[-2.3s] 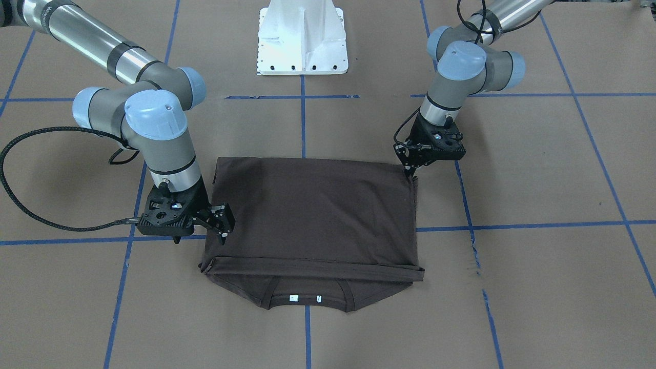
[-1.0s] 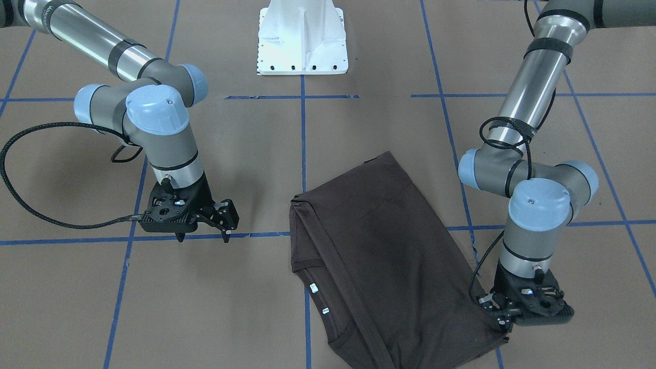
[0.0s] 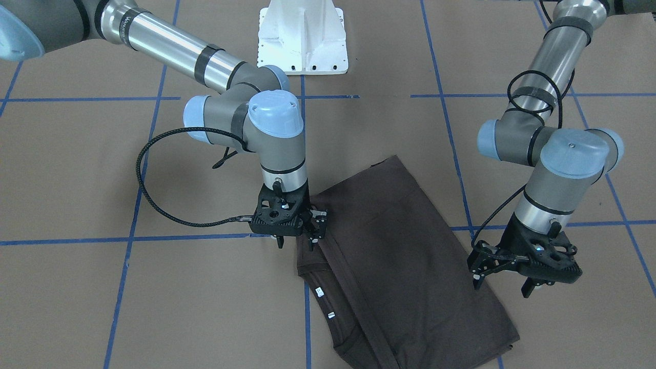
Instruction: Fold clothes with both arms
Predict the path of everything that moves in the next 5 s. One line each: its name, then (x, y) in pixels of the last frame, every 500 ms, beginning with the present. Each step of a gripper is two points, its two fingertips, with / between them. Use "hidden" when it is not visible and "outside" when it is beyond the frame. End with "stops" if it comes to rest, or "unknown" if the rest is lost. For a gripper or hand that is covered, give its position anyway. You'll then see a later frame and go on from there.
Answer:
dark brown T-shirt: (398, 273) (398, 273) (398, 273) (398, 273) (376, 258) (354, 244) (330, 226) (304, 205) (302, 203) stops
robot's left gripper: (522, 294)/(477, 287) (519, 291)/(475, 283) (520, 291)/(475, 282) (520, 290)/(475, 282) (518, 290)/(474, 281) (514, 289)/(470, 281) (513, 289)/(469, 280) (508, 287)/(465, 278) (495, 266)/(453, 258) (493, 222)/(454, 214) (485, 210)/(447, 201)
robot's right gripper: (314, 247)/(279, 244) (320, 252)/(297, 250) (314, 254)/(293, 252) (310, 253)/(296, 252) (307, 249)/(306, 248) (288, 213)/(287, 213) (260, 166)/(260, 166) (237, 146)/(237, 146) (247, 138)/(233, 140) (270, 117)/(239, 127) (270, 118)/(255, 124)

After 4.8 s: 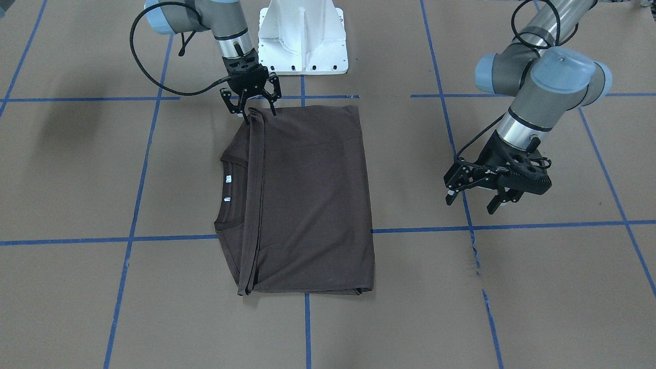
robot's left gripper: (487, 212)/(449, 203) (484, 209)/(446, 201) (483, 209)/(445, 201) (480, 208)/(443, 200) (479, 208)/(442, 201) (479, 209)/(442, 201) (478, 208)/(441, 201) (477, 209)/(440, 201) (475, 208)/(438, 200) (466, 203)/(430, 195) (402, 155)/(371, 151)
robot's right gripper: (275, 114)/(247, 124) (267, 120)/(256, 124) (264, 120)/(252, 125) (263, 118)/(251, 123) (265, 114)/(254, 119) (263, 115)/(253, 119) (256, 118)/(255, 119) (240, 117)/(239, 117) (239, 111)/(239, 111) (257, 103)/(240, 107) (261, 103)/(231, 110)

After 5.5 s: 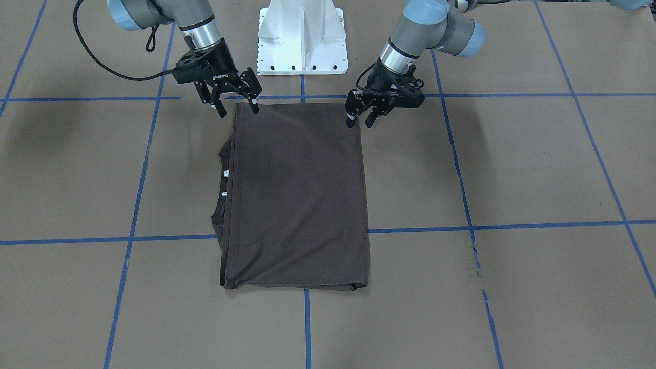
robot's left gripper: (366, 126)/(349, 126) (359, 114)/(342, 114) (360, 110)/(343, 111) (359, 107)/(341, 108) (357, 107)/(342, 108) (349, 108)/(348, 108) stops
robot's right gripper: (256, 114)/(226, 117) (256, 115)/(226, 118) (255, 116)/(225, 119) (255, 117)/(225, 120) (255, 117)/(225, 120) (255, 118)/(225, 121) (264, 122)/(235, 119) (268, 119)/(241, 114) (268, 113)/(243, 107) stops

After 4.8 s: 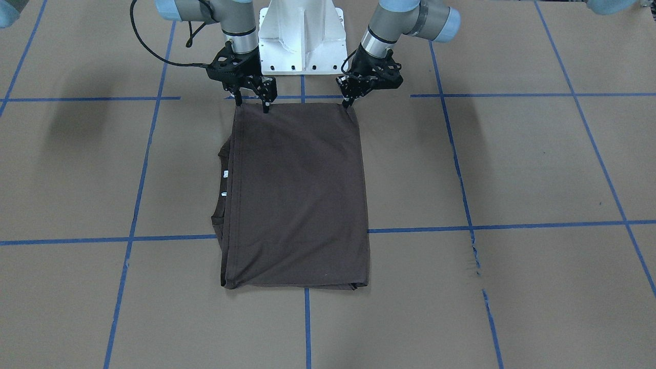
dark brown T-shirt: (294, 197) (294, 197) (294, 197) (294, 197) (294, 197) (299, 181) (303, 175) (307, 170) (311, 166) (312, 171) (313, 173)
robot's left gripper: (346, 107)/(345, 107) (346, 107)/(345, 107) (347, 108)/(346, 108) (347, 108)/(346, 108) (346, 107)/(345, 107) (344, 85)/(343, 85) (353, 34)/(352, 34) (361, 69)/(360, 69) (372, 116)/(370, 116) (374, 151)/(373, 151) (380, 177)/(379, 177)
robot's right gripper: (266, 112)/(241, 106) (265, 114)/(240, 108) (264, 115)/(242, 109) (260, 114)/(255, 112) (260, 114)/(259, 114) (264, 100)/(262, 99) (254, 57)/(253, 57) (261, 89)/(259, 89) (271, 143)/(269, 143) (271, 177)/(269, 176) (268, 188)/(266, 187)

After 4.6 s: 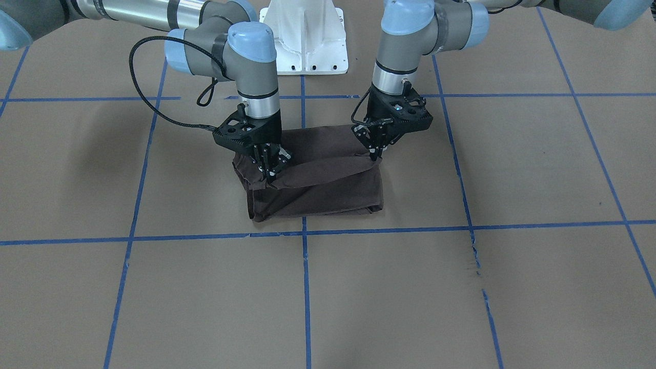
robot's left gripper: (376, 159)/(374, 159) (381, 182)/(380, 182) (389, 184)/(373, 186) (403, 179)/(367, 179) (404, 179)/(367, 178) (404, 179)/(368, 178) (404, 178)/(368, 178) (402, 179)/(367, 179) (397, 188)/(363, 192) (411, 202)/(377, 208) (434, 224)/(399, 229)
robot's right gripper: (271, 181)/(269, 180) (266, 190)/(265, 189) (281, 196)/(262, 191) (308, 177)/(272, 175) (305, 177)/(270, 179) (299, 188)/(263, 189) (288, 226)/(250, 225) (280, 248)/(238, 244) (274, 240)/(232, 238) (271, 239)/(229, 237) (267, 239)/(225, 237)

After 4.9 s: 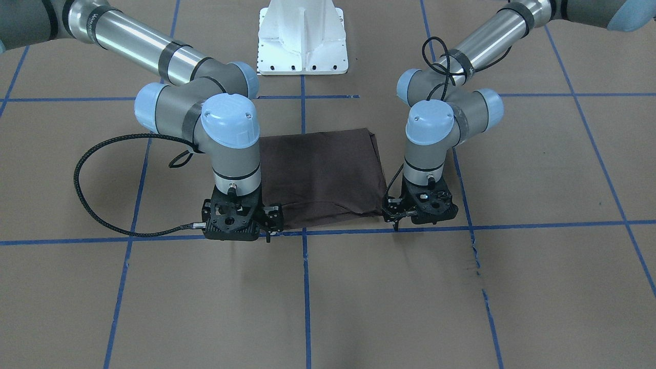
robot's left gripper: (431, 222)/(396, 227) (438, 215)/(399, 217) (466, 162)/(423, 162) (553, 140)/(507, 138) (650, 119)/(607, 124) outside outside outside outside outside outside
robot's right gripper: (268, 239)/(226, 238) (254, 224)/(212, 224) (186, 198)/(140, 204) (51, 187)/outside outside outside outside stops

